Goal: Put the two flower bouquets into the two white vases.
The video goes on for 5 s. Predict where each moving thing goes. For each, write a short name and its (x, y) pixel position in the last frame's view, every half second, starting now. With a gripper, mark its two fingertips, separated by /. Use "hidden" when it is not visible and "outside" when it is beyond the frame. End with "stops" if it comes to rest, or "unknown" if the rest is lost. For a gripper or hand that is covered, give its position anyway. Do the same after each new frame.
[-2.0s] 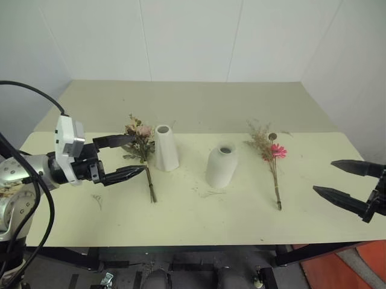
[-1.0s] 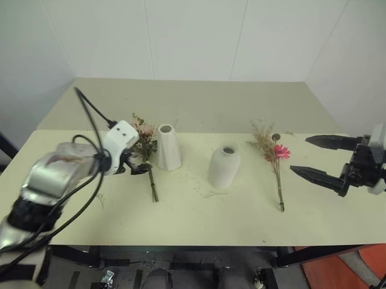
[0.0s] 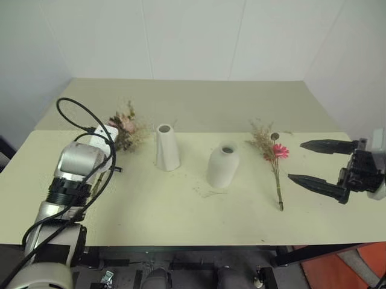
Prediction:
pale pink rose bouquet: (116, 144) (119, 27) (171, 29) (179, 36) (176, 36) (174, 37) (172, 39) (175, 44) (177, 57) (176, 66) (170, 85)
left gripper: (107, 157)/(110, 159) (124, 59)/(128, 61) (172, 63)/(176, 66) (177, 72)/(181, 75) (175, 72)/(179, 75) (174, 73)/(178, 76) (172, 74)/(176, 77) (173, 81)/(178, 84) (173, 96)/(177, 99) (171, 107)/(176, 110) (163, 104)/(183, 117)

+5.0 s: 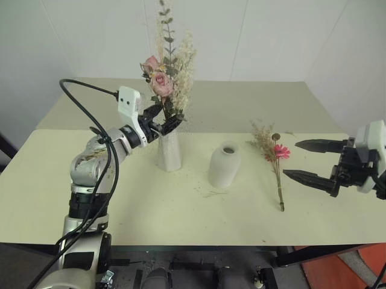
pale pink rose bouquet: (170, 85) (176, 93) stops
bright pink daisy and dried grass bouquet: (272, 158) (272, 158) (272, 158) (276, 145) (284, 123) (291, 101) (276, 60) (246, 61) (240, 79) (224, 117) (224, 117)
left gripper: (163, 104)/(183, 117) (139, 122)/(158, 140) (147, 136)/(157, 166) (155, 140)/(160, 173) (159, 140)/(163, 173) (162, 140)/(166, 173) (165, 139)/(168, 171) (166, 139)/(168, 172) (166, 139)/(169, 172) (166, 140)/(169, 173) (153, 142)/(158, 174)
right gripper: (294, 144)/(282, 171) (296, 150)/(283, 174) (293, 164)/(275, 176) (287, 165)/(273, 170) (286, 152)/(278, 155) (286, 138)/(283, 140) (252, 105)/(249, 107) (227, 101)/(224, 103) (224, 121)/(221, 123) (244, 138)/(227, 155) (288, 153)/(273, 174)

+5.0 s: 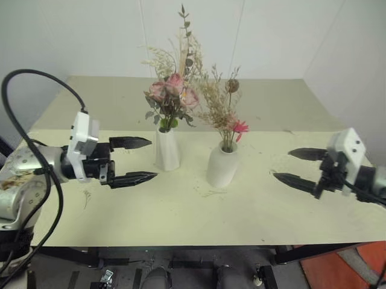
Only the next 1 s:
left gripper: (153, 142)/(158, 174) (130, 145)/(138, 177) (137, 145)/(144, 178)
right gripper: (288, 153)/(273, 174) (323, 154)/(308, 179) (317, 157)/(302, 182)

